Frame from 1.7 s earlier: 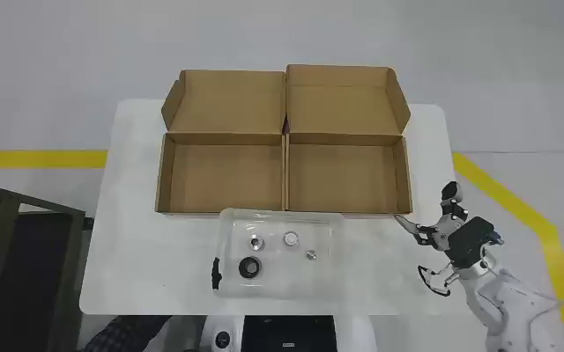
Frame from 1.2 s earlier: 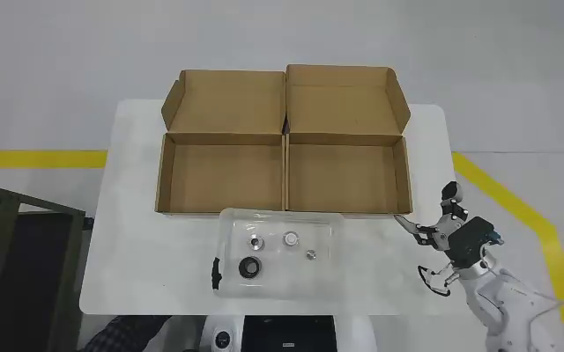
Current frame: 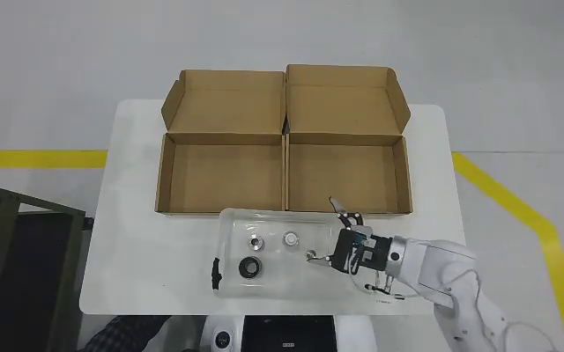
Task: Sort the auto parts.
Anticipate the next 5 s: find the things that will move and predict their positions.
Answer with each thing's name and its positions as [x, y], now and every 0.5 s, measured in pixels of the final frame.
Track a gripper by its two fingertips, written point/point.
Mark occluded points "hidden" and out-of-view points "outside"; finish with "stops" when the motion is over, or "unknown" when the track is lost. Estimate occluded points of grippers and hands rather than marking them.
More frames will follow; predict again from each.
white plastic bottle: [291, 238] [291, 238] [291, 238] [291, 238] [290, 240] [286, 238] [289, 224] [322, 183] [336, 163] [326, 159] [318, 154]
robot's right gripper: [308, 263]/[327, 200] [291, 274]/[303, 212] [286, 279]/[295, 218] [284, 261]/[290, 223] [284, 248]/[287, 232] [275, 258]/[277, 239] [283, 231]/[286, 212] [322, 178]/[325, 164] [334, 166]/[339, 153] [316, 162]/[326, 149] [309, 155]/[320, 144]

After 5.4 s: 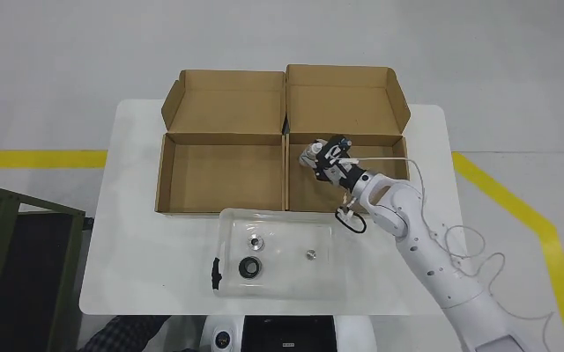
small oil vial with silver cap: [310, 254] [310, 254] [310, 254] [310, 254] [310, 254] [310, 254] [310, 254] [310, 254] [310, 255] [303, 253] [292, 249]
robot's right gripper: [303, 156]/[313, 145] [294, 166]/[317, 141] [298, 186]/[332, 141] [307, 243]/[331, 183] [314, 281]/[328, 218] [307, 288]/[316, 227] [308, 280]/[315, 227] [307, 268]/[310, 236] [305, 264]/[306, 248] [298, 263]/[298, 254] [285, 252]/[287, 242]

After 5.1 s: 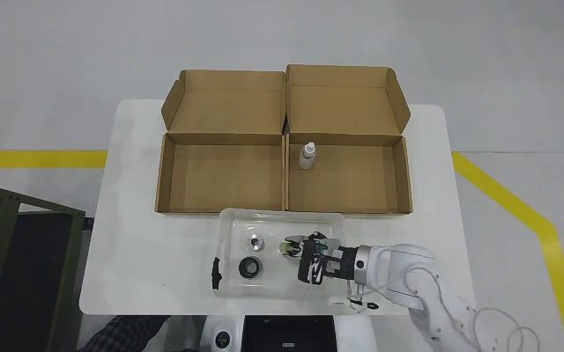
small oil vial with silver cap: [291, 248] [306, 228] [331, 207] [340, 200] [343, 194] [329, 189] [331, 180] hidden hidden hidden hidden
robot's right gripper: [284, 252]/[286, 242] [298, 231]/[301, 220] [326, 210]/[328, 199] [343, 196]/[345, 185] [338, 197]/[341, 186] [323, 192]/[327, 182] [322, 180]/[326, 171] [318, 177]/[322, 169] [320, 175]/[324, 168] [314, 181]/[325, 161] [310, 187]/[324, 161]

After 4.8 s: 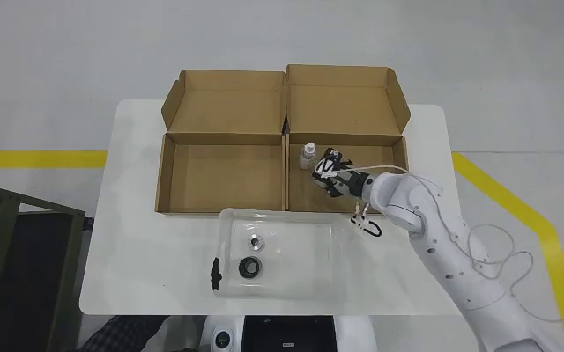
silver metal bushing: [256, 243] [256, 243] [256, 243] [256, 243] [256, 243] hidden hidden hidden [264, 231] [291, 209] [313, 191]
robot's right gripper: [312, 183]/[325, 161] [300, 210]/[313, 179] [278, 249]/[285, 217] [271, 252]/[276, 224] [263, 252]/[267, 225] [253, 257]/[257, 230] [251, 254]/[255, 229] [249, 251]/[251, 234] [252, 244]/[256, 224] [284, 221]/[289, 200] [305, 197]/[310, 179]

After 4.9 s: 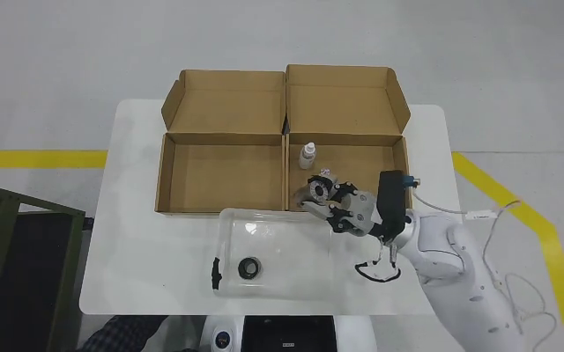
silver metal bushing: [313, 192] [313, 190] [314, 188] [299, 177] [276, 164] [256, 156] hidden hidden hidden hidden [254, 163]
robot's right gripper: [303, 202]/[308, 182] [306, 194]/[311, 177] [306, 194]/[311, 177] [293, 184]/[300, 168] [261, 173]/[270, 157] [244, 160]/[254, 146] [243, 155]/[253, 143] [247, 158]/[256, 146] [246, 165]/[255, 153] [236, 168]/[250, 146] [236, 207]/[246, 178]

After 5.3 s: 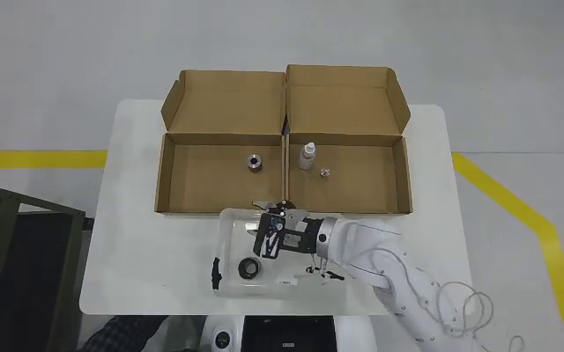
black cylindrical sleeve: [249, 268] [249, 268] [249, 268] [249, 268] [249, 268] [247, 267] [246, 263] [251, 250] [264, 230] [279, 212] [294, 194]
robot's right gripper: [249, 232]/[256, 202] [261, 263]/[266, 232] [259, 280]/[263, 247] [256, 285]/[258, 247] [250, 283]/[253, 242] [245, 287]/[246, 247] [240, 278]/[241, 252] [241, 269]/[243, 241] [258, 233]/[267, 207] [277, 210]/[286, 187] [288, 201]/[296, 180]

